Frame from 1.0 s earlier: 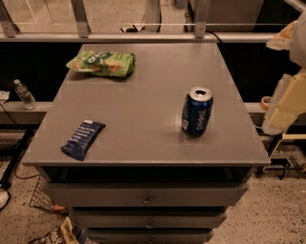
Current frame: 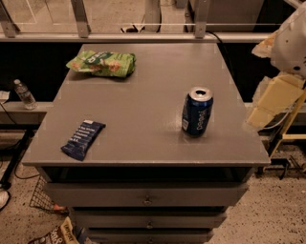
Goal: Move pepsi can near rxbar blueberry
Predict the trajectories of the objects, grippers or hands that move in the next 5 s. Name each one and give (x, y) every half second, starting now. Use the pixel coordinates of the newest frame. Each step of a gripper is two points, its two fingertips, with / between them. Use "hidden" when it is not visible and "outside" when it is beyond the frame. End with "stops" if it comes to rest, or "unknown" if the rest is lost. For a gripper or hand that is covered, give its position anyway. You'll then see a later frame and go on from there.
blue Pepsi can: (197, 112) (197, 112) (197, 112) (197, 112) (192, 113) (185, 113) (178, 113) (165, 117) (153, 122) (135, 126) (127, 127)
robot gripper with yellow fingers: (248, 129)/(253, 52) (228, 133)/(237, 65) (211, 136)/(224, 77) (199, 134)/(206, 92) (191, 131)/(195, 98) (185, 127)/(189, 99) (178, 124)/(182, 100) (167, 129)/(169, 103) (155, 134)/(156, 106) (139, 139)/(139, 109) (132, 140)/(130, 111)

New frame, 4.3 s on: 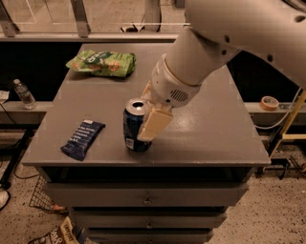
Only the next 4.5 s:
blue Pepsi can: (138, 125) (130, 126) (122, 127) (116, 128) (112, 127) (108, 125) (107, 125) (107, 124) stops
robot gripper with yellow fingers: (141, 138)/(142, 109) (134, 140)/(133, 110) (127, 141)/(124, 111) (122, 142)/(118, 112) (118, 142)/(114, 111) (114, 140)/(110, 109) (112, 139)/(109, 108) (114, 143)/(108, 103) (119, 155)/(108, 88) (133, 148)/(121, 80)

